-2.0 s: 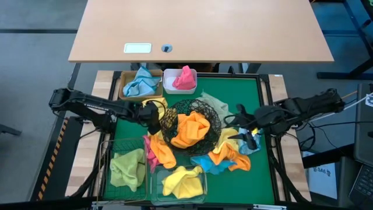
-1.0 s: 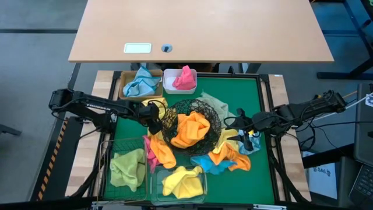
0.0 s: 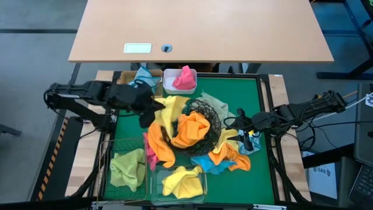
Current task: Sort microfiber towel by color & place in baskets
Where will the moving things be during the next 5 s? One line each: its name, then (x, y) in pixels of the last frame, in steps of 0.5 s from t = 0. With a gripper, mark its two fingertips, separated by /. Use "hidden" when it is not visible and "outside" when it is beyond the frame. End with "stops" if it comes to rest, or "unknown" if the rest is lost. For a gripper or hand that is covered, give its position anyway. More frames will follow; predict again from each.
large yellow towel: (168, 112) (176, 149) (181, 174) (181, 180) (176, 183) stops
robot's left gripper: (165, 107)/(165, 107) (169, 143)/(169, 143) (176, 173)/(176, 173) (178, 177)/(178, 177) (173, 186)/(173, 186) (172, 184)/(172, 184) (173, 180)/(173, 185) (173, 177)/(173, 183) (163, 154)/(165, 159) (163, 153)/(164, 158) (167, 150)/(169, 154)

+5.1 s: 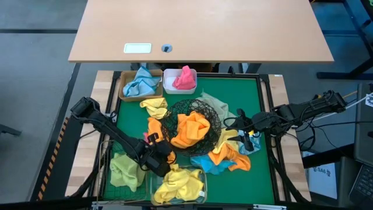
orange towel: (160, 142) (160, 143) (163, 145) (175, 150) (192, 138) (203, 120) (198, 124) (194, 128) stops
robot's left gripper: (168, 149)/(169, 154) (169, 152)/(169, 152) (172, 156)/(172, 156) (179, 146)/(179, 146) (190, 121)/(190, 121) (201, 108)/(201, 108) (191, 117)/(191, 117) (181, 123)/(181, 123) (182, 122)/(183, 124) stops
robot's right gripper: (227, 139)/(226, 130) (227, 139)/(226, 130) (227, 139)/(226, 130) (227, 139)/(226, 130) (227, 139)/(226, 130) (227, 139)/(226, 130) (227, 139)/(226, 130) (227, 143)/(225, 134) (225, 160)/(221, 152) (223, 162)/(219, 153) (221, 158)/(220, 156)

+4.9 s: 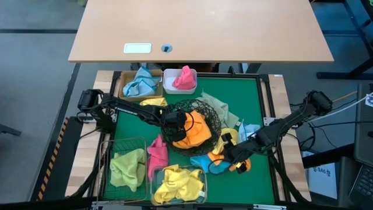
orange towel: (231, 157) (231, 157) (229, 163) (218, 141) (201, 126) (186, 134) (184, 142) (186, 142) (186, 141) stops
robot's left gripper: (182, 122)/(183, 124) (186, 122)/(187, 125) (185, 116)/(186, 119) (181, 112)/(182, 115) (170, 104)/(171, 107) (153, 106)/(154, 109) (151, 113)/(152, 117) (151, 115)/(151, 119) (151, 111)/(152, 114) (148, 103)/(149, 106) (144, 106)/(145, 109)
robot's right gripper: (221, 160)/(219, 155) (222, 158)/(222, 157) (223, 153)/(223, 152) (221, 128)/(221, 128) (207, 111)/(207, 111) (181, 123)/(181, 122) (175, 134)/(175, 134) (179, 136)/(179, 136) (181, 137)/(180, 135) (185, 138)/(182, 130) (204, 134)/(200, 126)

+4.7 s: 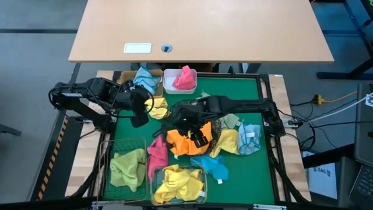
small yellow towel: (155, 107) (155, 107) (155, 107) (155, 107) (156, 108) (156, 108) (163, 111) (171, 129) (171, 159) (170, 173) (170, 183)
robot's left gripper: (146, 102)/(148, 106) (146, 108)/(148, 111) (149, 105)/(151, 107) (155, 109)/(159, 114) (155, 109)/(158, 113) (153, 112)/(153, 112) (159, 105)/(159, 105) (168, 124)/(168, 124) (169, 165)/(169, 165) (168, 180)/(168, 180) (168, 182)/(168, 182)
robot's right gripper: (187, 137)/(184, 130) (211, 133)/(207, 125) (222, 127)/(219, 118) (231, 127)/(228, 118) (234, 131)/(232, 122) stops

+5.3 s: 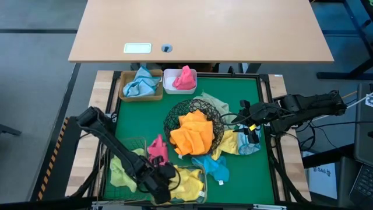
pink towel: (157, 156) (157, 156) (157, 156) (157, 156) (157, 156) (157, 157) (157, 157) (158, 153) (164, 128) (170, 104) (182, 78)
robot's left gripper: (170, 180)/(171, 181) (176, 177)/(177, 183) (182, 173)/(182, 179) (161, 148)/(163, 154) (153, 145)/(155, 150) (151, 145)/(153, 150) (155, 150)/(156, 151) (156, 148)/(156, 148) (160, 131)/(160, 131) (172, 90)/(172, 91) (181, 51)/(181, 51)

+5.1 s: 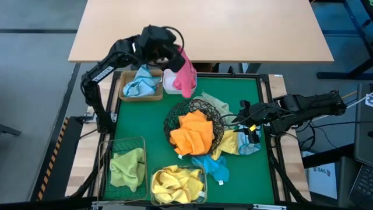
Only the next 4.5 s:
pink towel: (185, 73) (184, 76) (182, 79) (181, 81) (180, 82) (180, 82) (180, 82) (179, 83) (179, 83) hidden
robot's left gripper: (178, 47)/(178, 47) (171, 29)/(171, 29) (177, 41)/(177, 41) (180, 72)/(180, 72) (179, 80)/(179, 80) (178, 80)/(178, 81) (176, 76)/(178, 78) (189, 79)/(191, 82) (194, 91)/(195, 95) (195, 94)/(196, 98)
robot's right gripper: (233, 131)/(232, 123) (233, 131)/(232, 123) (233, 131)/(232, 123) (233, 131)/(232, 123) (233, 131)/(232, 123) (233, 131)/(232, 123) (232, 129)/(231, 120) (229, 113)/(229, 106) (227, 114)/(228, 108) (226, 115)/(227, 110)

